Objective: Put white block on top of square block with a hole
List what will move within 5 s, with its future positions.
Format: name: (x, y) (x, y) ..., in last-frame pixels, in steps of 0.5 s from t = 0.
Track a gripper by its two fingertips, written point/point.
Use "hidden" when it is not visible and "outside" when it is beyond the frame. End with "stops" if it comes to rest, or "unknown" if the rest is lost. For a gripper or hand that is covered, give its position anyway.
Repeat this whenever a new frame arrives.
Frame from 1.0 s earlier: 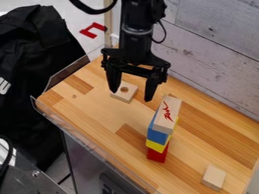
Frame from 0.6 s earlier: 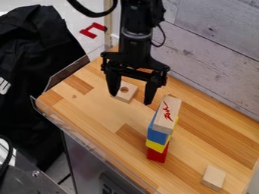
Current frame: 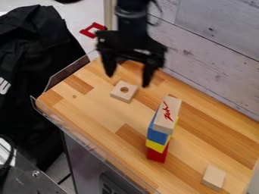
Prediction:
pale wooden block with red lettering: (168, 115) (168, 115) (168, 115) (168, 115) (168, 115) (168, 115) (164, 108) (154, 90) (144, 73) (129, 70) (124, 74)
black robot gripper: (110, 76)/(145, 87) (144, 83)/(179, 102) (157, 93)/(192, 113) (154, 98)/(189, 117) (153, 102)/(187, 120) (153, 109)/(187, 125) (152, 104)/(180, 115) (142, 88)/(168, 96) (133, 71)/(157, 77) (120, 67)/(140, 74) (116, 72)/(134, 79)

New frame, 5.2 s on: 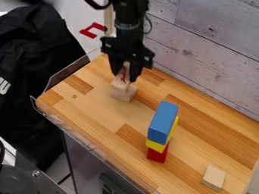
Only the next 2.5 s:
pale wooden block with red lettering: (123, 77) (123, 85) (121, 88) (119, 86) stops
black robot gripper: (116, 75)/(132, 81) (116, 84)/(132, 90) (114, 86)/(130, 92) (110, 84)/(127, 91) (107, 65)/(132, 76) (121, 52)/(150, 65)

